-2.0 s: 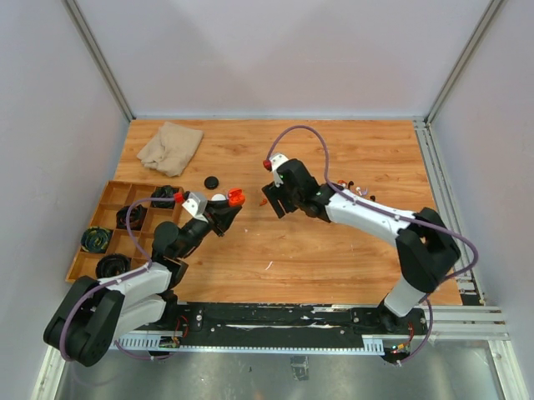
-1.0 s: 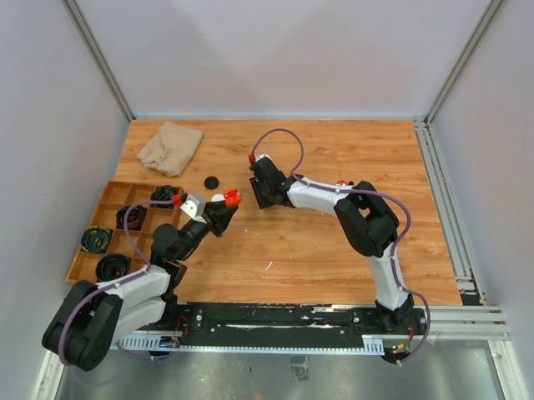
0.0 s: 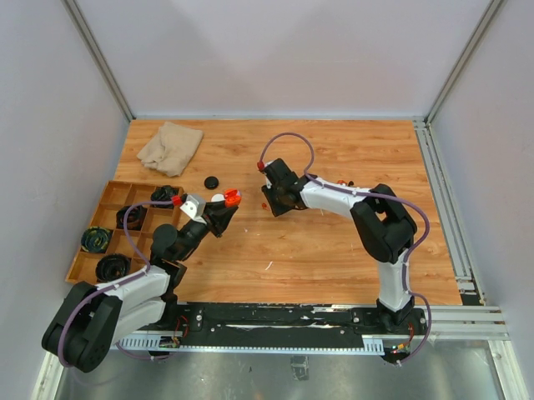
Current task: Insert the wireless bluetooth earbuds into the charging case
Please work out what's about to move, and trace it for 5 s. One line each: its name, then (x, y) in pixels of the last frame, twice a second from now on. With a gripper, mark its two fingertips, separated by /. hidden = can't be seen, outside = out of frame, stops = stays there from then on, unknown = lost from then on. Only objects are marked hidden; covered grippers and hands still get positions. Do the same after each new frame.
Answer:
orange charging case: (233, 198) (233, 198) (233, 198) (234, 199) (236, 200) (240, 200) (244, 200) (246, 201) (245, 202) stops
robot's left gripper: (231, 201)/(236, 205) (231, 201)/(236, 204) (232, 202)/(237, 205) (233, 202)/(238, 206) (236, 203)/(240, 208) (238, 203)/(242, 209) (246, 203)/(249, 210) stops
robot's right gripper: (274, 212)/(279, 210) (260, 200)/(267, 194) (258, 205)/(264, 200) (261, 208)/(264, 205) (271, 212)/(273, 209) (275, 192)/(278, 189) (280, 179)/(283, 177) (259, 192)/(261, 189) (248, 195)/(250, 191) (242, 201)/(244, 198) (245, 201)/(247, 198)

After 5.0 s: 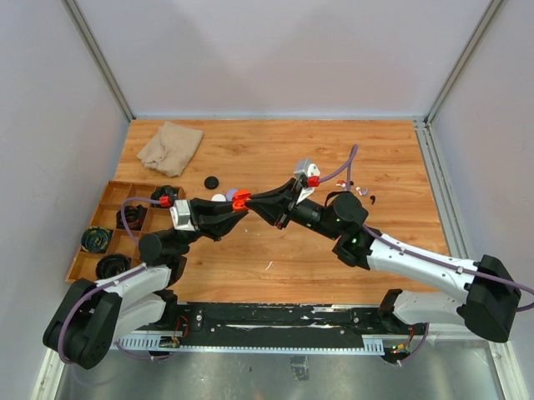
robot's right gripper: (245, 201)/(247, 197) (246, 198)/(248, 194) (244, 200)/(246, 196) (242, 201)/(244, 197) (244, 202)/(246, 198) (246, 205)/(252, 196) (268, 189)/(281, 178) (313, 182)/(328, 176) (339, 172)/(350, 168) (335, 177)/(343, 173) (341, 182)/(346, 179)

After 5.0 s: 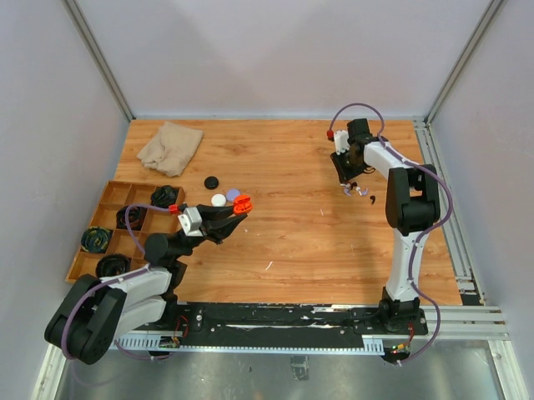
orange charging case: (243, 204) (243, 204) (243, 204) (243, 205) (244, 206) (244, 206) (244, 206) (245, 207) (247, 208) (249, 208) (255, 205)
robot's left gripper: (243, 206)/(246, 213) (243, 207)/(246, 213) (243, 207)/(246, 213) (244, 208)/(247, 214) (244, 208)/(247, 214) (244, 208)/(248, 215) (245, 209)/(248, 215) (245, 209)/(248, 215) (246, 211)/(249, 218) (250, 210)/(253, 217) (255, 207)/(258, 214)
robot's right gripper: (340, 182)/(346, 179) (341, 184)/(348, 181) (342, 186)/(346, 184) (344, 189)/(351, 187) (345, 191)/(352, 189) (345, 187)/(350, 185) (347, 187)/(352, 185) (348, 190)/(352, 189) (343, 173)/(347, 172) (312, 167)/(316, 165) (280, 179)/(284, 175)

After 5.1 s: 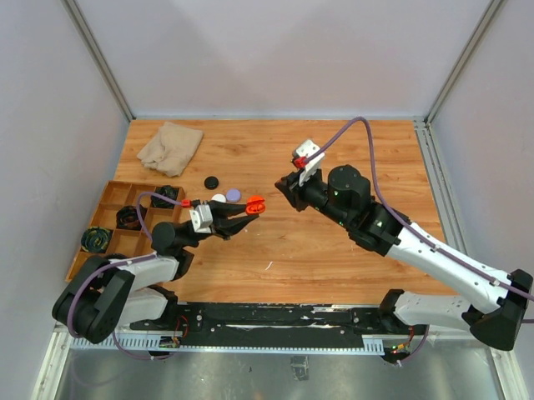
orange charging case: (255, 205) (254, 202) (254, 202) (253, 201) (253, 200) (255, 207) (260, 211) (263, 209) (266, 206) (272, 220) (282, 244)
robot's left gripper: (256, 207)/(258, 214) (255, 204)/(258, 211) (255, 203)/(258, 210) (255, 203)/(257, 210) (254, 203)/(257, 210) (256, 209)/(259, 216) (260, 214)/(261, 221) (262, 213)/(264, 220) (266, 205)/(268, 210) (273, 229)/(275, 231) (282, 253)/(285, 253)
robot's right gripper: (276, 182)/(280, 179) (257, 201)/(261, 196) (251, 198)/(255, 194) (249, 201)/(252, 197) (246, 204)/(253, 195) (248, 215)/(261, 189) (263, 226)/(270, 191) (260, 236)/(263, 203) (265, 231)/(269, 197) (280, 222)/(296, 193) (288, 224)/(308, 198)

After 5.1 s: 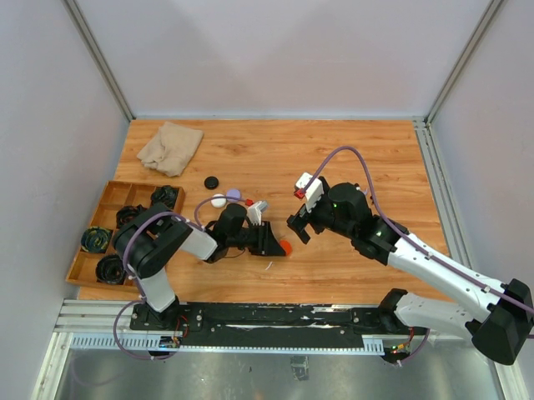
lavender charging case: (234, 195) (234, 195) hidden (234, 195) (234, 195) (235, 196) (242, 208) hidden hidden hidden hidden
robot's left gripper: (281, 253)/(285, 253) (267, 235)/(287, 239) (229, 204)/(256, 204) (221, 186)/(244, 183) (223, 192)/(242, 190) (227, 194)/(244, 194) (237, 203)/(250, 206) (257, 200)/(269, 208) (274, 200)/(282, 214) (287, 208)/(292, 224) (289, 210)/(294, 227)
robot's right gripper: (289, 223)/(308, 197) (290, 223)/(310, 197) (292, 222)/(312, 197) (293, 221)/(314, 196) (293, 221)/(314, 196) (293, 222)/(314, 197) (295, 222)/(317, 200) (307, 209)/(331, 198) (304, 206)/(321, 198) (291, 211)/(301, 204) (285, 217)/(292, 212)

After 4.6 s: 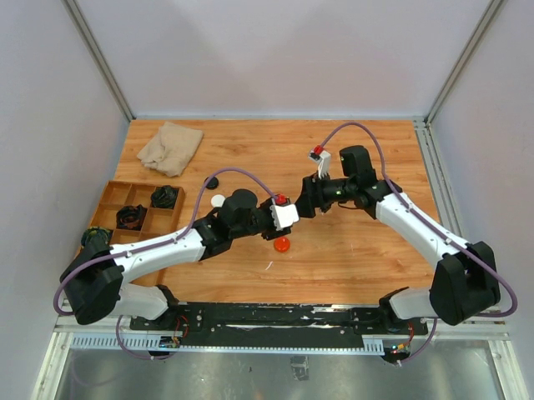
lavender charging case: hidden hidden hidden hidden (284, 196) (280, 197) (273, 201) (273, 203) (274, 204) (274, 209) (275, 212)
robot's left gripper: (287, 208)/(292, 225) (290, 210)/(294, 227) (286, 203)/(294, 227) (267, 198)/(281, 220) (266, 198)/(279, 216) (272, 200)/(278, 212) (274, 200)/(276, 207) (274, 202)/(275, 208) (274, 204)/(275, 208) (274, 209)/(275, 214) (274, 211)/(275, 218)
robot's right gripper: (288, 213)/(298, 206) (285, 219)/(290, 214) (286, 216)/(288, 214) (288, 206)/(290, 202) (286, 199)/(288, 195) (280, 198)/(281, 193) (275, 203)/(275, 198) (275, 204)/(275, 199) (275, 206)/(276, 199) (278, 210)/(280, 195) (274, 217)/(278, 198)

